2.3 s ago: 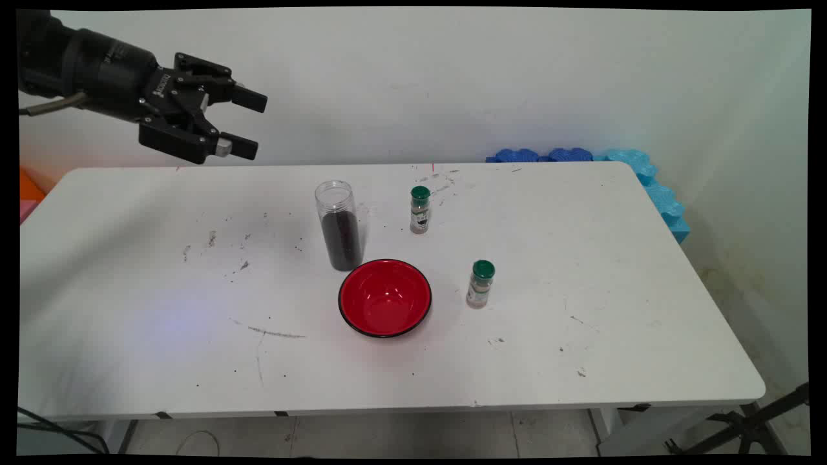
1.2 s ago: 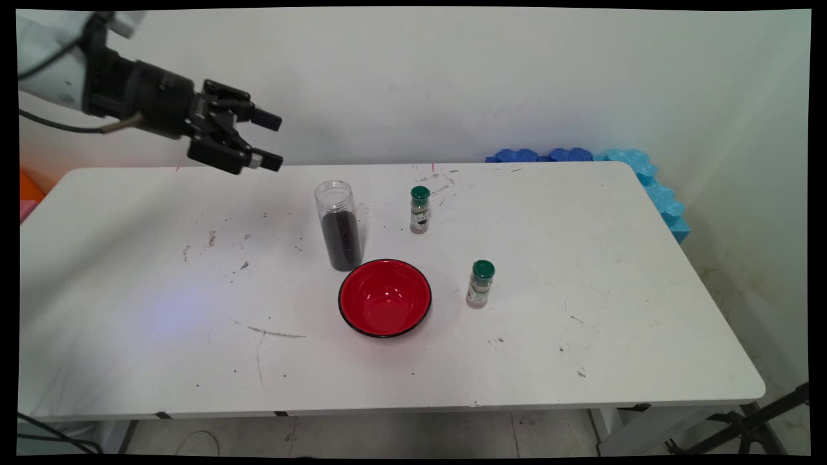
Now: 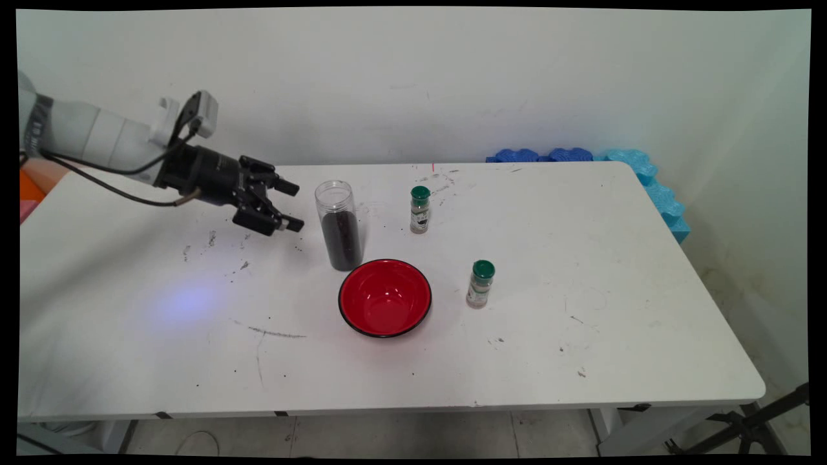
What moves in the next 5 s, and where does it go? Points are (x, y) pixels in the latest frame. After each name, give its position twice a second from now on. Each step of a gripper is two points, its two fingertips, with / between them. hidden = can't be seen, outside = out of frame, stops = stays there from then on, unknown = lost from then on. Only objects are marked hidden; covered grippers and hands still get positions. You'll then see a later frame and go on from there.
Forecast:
clear jar of black grains: (340, 226) (340, 226) (340, 226) (340, 226) (339, 224) (325, 220) (296, 221) (267, 223) (252, 230) (279, 247) (321, 261)
black two-finger gripper: (302, 226)/(297, 190) (319, 236)/(312, 201) (333, 236)/(325, 201) (345, 236)/(337, 203) (346, 231)/(340, 205) (332, 225)/(326, 199) (301, 229)/(298, 198) (270, 232)/(269, 197) (254, 242)/(256, 203) (280, 261)/(282, 220) (324, 273)/(323, 235)

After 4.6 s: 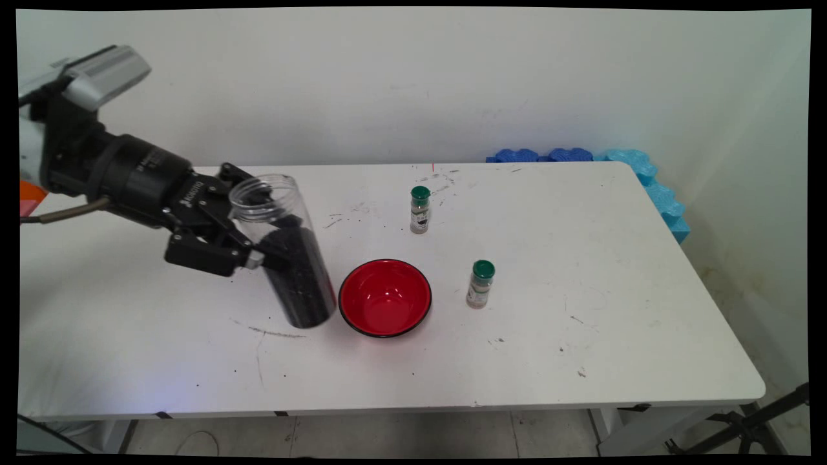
clear jar of black grains: (286, 251) (329, 264) (350, 279) (369, 294) (378, 305) (381, 307) (387, 304) (393, 302) (396, 302) (400, 302) (404, 300)
black two-finger gripper: (287, 265)/(288, 223) (333, 276)/(332, 238) (357, 282)/(354, 254) (379, 289)/(374, 269) (390, 293)/(386, 285) (393, 289)/(386, 294) (398, 280)/(383, 295) (403, 274)/(381, 297) (406, 269)/(379, 298) (409, 265)/(379, 298) (412, 261)/(379, 298)

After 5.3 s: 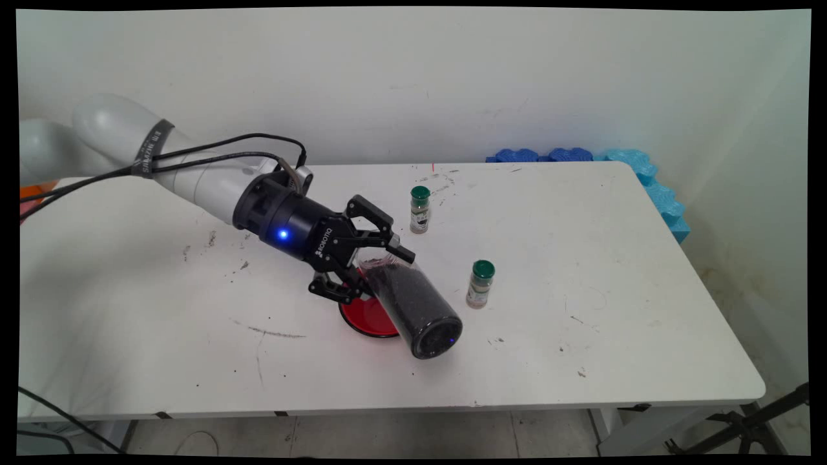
clear jar of black grains: (407, 297) (414, 291) (419, 279) (416, 277) (412, 279) (404, 280) (396, 269) (385, 256) (373, 240) (360, 218) (345, 183)
black two-finger gripper: (413, 260)/(380, 298) (418, 252)/(383, 295) (421, 242)/(390, 287) (418, 240)/(387, 285) (415, 242)/(385, 284) (410, 245)/(382, 279) (403, 240)/(382, 267) (394, 233)/(380, 248) (381, 223)/(374, 222) (365, 211)/(361, 191) (349, 188)/(348, 158)

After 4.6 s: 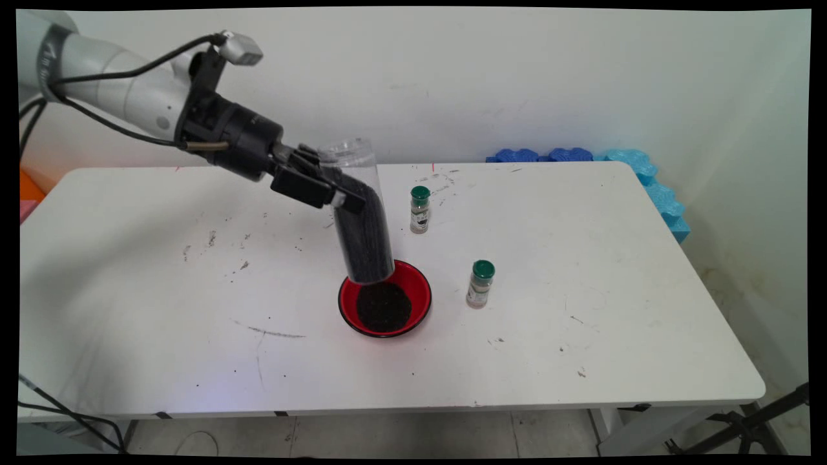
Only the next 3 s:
clear jar of black grains: (357, 212) (343, 176) (336, 146) (341, 136) (351, 156) (356, 180) (360, 200)
black two-finger gripper: (362, 207)/(358, 185) (346, 183)/(345, 151) (342, 158)/(342, 123) (348, 149)/(348, 116) (357, 167)/(356, 137) (363, 188)/(360, 160) (366, 206)/(362, 180)

